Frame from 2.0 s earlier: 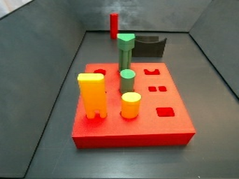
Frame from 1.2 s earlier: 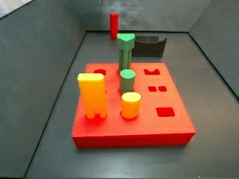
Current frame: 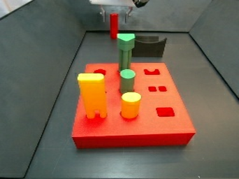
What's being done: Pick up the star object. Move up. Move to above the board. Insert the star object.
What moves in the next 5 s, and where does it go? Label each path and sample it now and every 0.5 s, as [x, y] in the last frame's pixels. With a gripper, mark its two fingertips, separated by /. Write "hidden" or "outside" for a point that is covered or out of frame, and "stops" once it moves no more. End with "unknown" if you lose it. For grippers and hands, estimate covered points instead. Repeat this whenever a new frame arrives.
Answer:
red star peg: [114, 26] [114, 26] [113, 26] [111, 25] [110, 24] [109, 17] [105, 7] hidden hidden hidden hidden
gripper: [126, 22]/[107, 21] [125, 24]/[107, 24] [117, 29]/[106, 28] [115, 28]/[107, 28] [115, 27]/[106, 26] [115, 19]/[107, 19] [110, 10]/[101, 10] outside outside outside outside

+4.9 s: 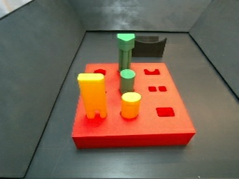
red star peg: hidden hidden hidden hidden hidden hidden [104, 10] [104, 34] [103, 55] [97, 69] [97, 72]
gripper: outside outside outside outside outside outside [117, 6]/[95, 5] [116, 38]/[96, 37] [112, 63]/[95, 62] [103, 75]/[86, 75] [106, 77]/[90, 78]

